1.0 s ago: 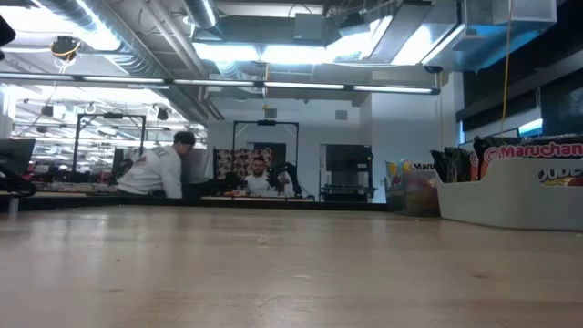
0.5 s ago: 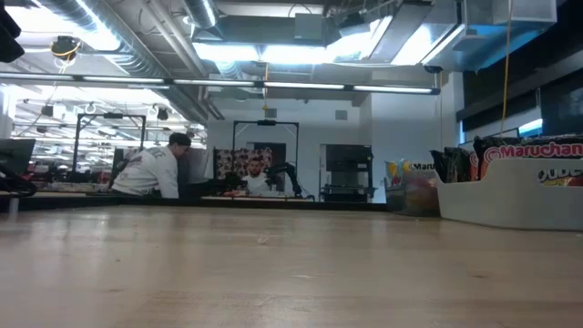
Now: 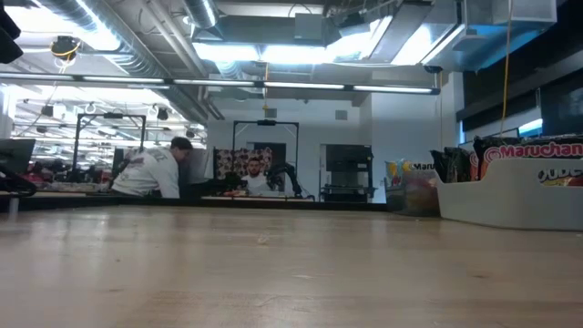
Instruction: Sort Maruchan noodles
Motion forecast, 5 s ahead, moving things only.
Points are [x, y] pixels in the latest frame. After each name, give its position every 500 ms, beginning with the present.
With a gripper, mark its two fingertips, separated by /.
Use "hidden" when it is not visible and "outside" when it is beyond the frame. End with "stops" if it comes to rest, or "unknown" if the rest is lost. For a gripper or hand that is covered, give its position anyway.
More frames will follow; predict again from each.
robot's left gripper: [3, 47]/outside [69, 30]/outside [120, 75]/[114, 67] [145, 94]/[145, 93] [156, 92]/[156, 91] [159, 92]/[159, 92] [151, 58]/[151, 58] [153, 78]/[153, 78] stops
robot's right gripper: outside outside [342, 43]/[338, 81] [290, 45]/[290, 63] [325, 66]/[325, 67] [367, 65]/[367, 66] [404, 60]/[404, 61] [421, 61]/[420, 62] [438, 50]/[437, 51] [416, 92]/[415, 93] [444, 84]/[444, 84]

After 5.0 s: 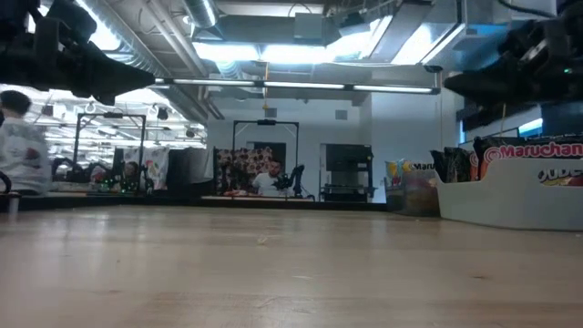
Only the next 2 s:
robot's right gripper: [444, 84]/[444, 84] [462, 79]/[461, 80] stops

